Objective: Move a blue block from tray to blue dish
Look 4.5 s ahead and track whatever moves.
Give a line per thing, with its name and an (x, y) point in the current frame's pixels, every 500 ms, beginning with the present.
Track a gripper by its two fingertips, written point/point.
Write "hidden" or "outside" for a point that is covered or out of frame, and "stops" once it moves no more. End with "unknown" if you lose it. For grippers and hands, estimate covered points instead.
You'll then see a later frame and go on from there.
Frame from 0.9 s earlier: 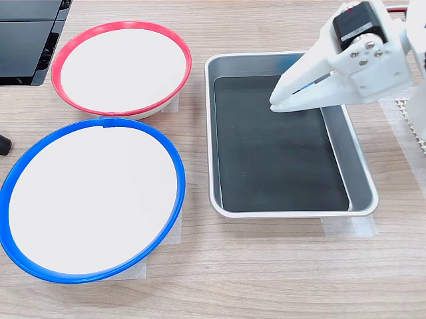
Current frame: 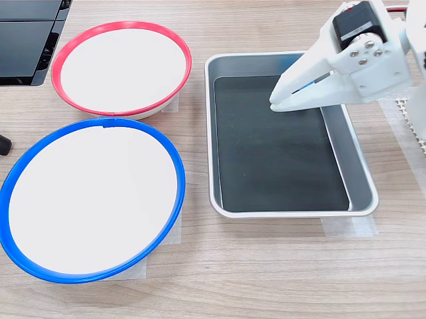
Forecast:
blue block: (302, 90) (302, 90) (302, 90) (302, 90) (297, 91) (221, 91) (122, 171) (105, 211) (101, 219) (101, 219)
white gripper: (270, 102)/(272, 109) (285, 82)/(294, 89) (300, 63)/(316, 69) (289, 74)/(319, 76) (284, 88)/(311, 88) (206, 91)/(237, 88) (114, 154)/(142, 146) (135, 88)/(146, 94) (236, 86)/(237, 93) (268, 92)/(269, 99)

